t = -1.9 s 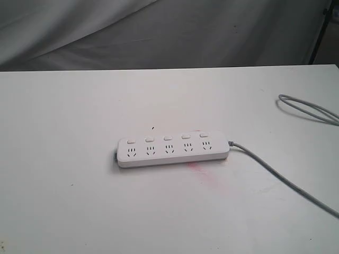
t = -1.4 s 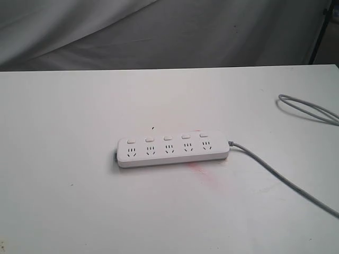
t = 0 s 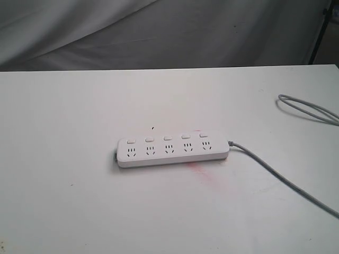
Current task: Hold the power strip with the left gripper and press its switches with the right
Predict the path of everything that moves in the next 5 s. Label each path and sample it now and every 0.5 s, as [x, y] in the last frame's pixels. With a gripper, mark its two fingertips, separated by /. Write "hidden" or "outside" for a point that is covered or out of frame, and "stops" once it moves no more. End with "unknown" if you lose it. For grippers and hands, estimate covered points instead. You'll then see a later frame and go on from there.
robot's left gripper: outside [50, 77]/[50, 77] [71, 60]/[71, 60] [94, 115]/[94, 115] [95, 116]/[97, 123] [94, 103]/[103, 133] [111, 113]/[119, 143] [118, 120]/[126, 149] [118, 126]/[124, 155] [125, 129]/[130, 158] [125, 130]/[130, 158]

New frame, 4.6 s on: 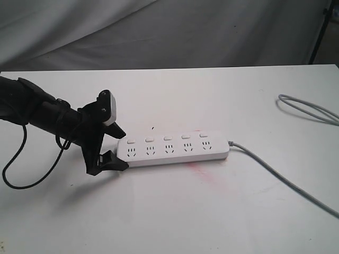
robot's right gripper: outside outside outside outside outside outside outside outside outside [276, 99]/[276, 99] [202, 57]/[202, 57]

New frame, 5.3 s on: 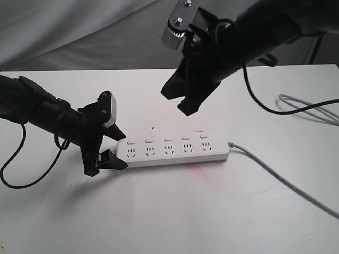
robot's right gripper: [192, 79]/[192, 79] [175, 104]/[175, 104] [160, 106]/[160, 106] [151, 119]/[154, 111] [150, 117]/[153, 107] [151, 123]/[154, 113] [154, 125]/[156, 115] [156, 124]/[158, 114] [151, 128]/[154, 118] [153, 129]/[156, 119] [153, 128]/[156, 119]

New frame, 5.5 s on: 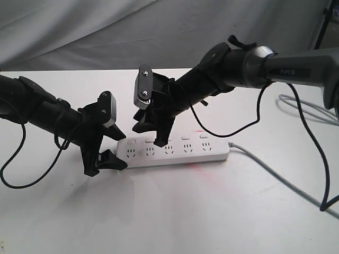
robot's right gripper: [161, 115]/[163, 105] [167, 118]/[169, 108] [169, 122]/[171, 112] [171, 127]/[172, 117] [173, 128]/[175, 118] [172, 131]/[174, 121] [170, 126]/[172, 116] [184, 117]/[185, 107] [189, 121]/[190, 111] [188, 125]/[190, 115] [187, 128]/[189, 118]

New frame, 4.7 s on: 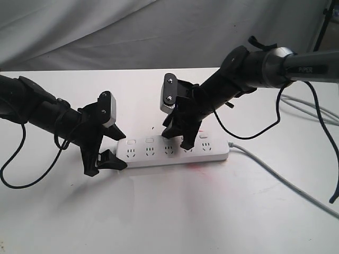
robot's right gripper: [188, 125]/[190, 115] [186, 130]/[188, 120] [187, 130]/[189, 121] [188, 132]/[191, 123] [189, 127]/[192, 118] [204, 115]/[206, 105] [204, 122]/[207, 113] [204, 126]/[206, 117] [205, 127]/[207, 118] [205, 129]/[208, 120] [206, 122]/[209, 112]

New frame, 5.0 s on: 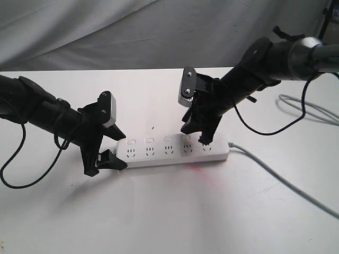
robot's right gripper: [206, 122]/[209, 112] [225, 115]/[228, 106] [226, 124]/[229, 115] [225, 127]/[228, 118] [219, 129]/[221, 121] [219, 129]/[222, 120] [220, 129]/[223, 120] [223, 132]/[226, 123] [222, 133]/[226, 125] [224, 110]/[227, 100] [238, 112]/[242, 104]

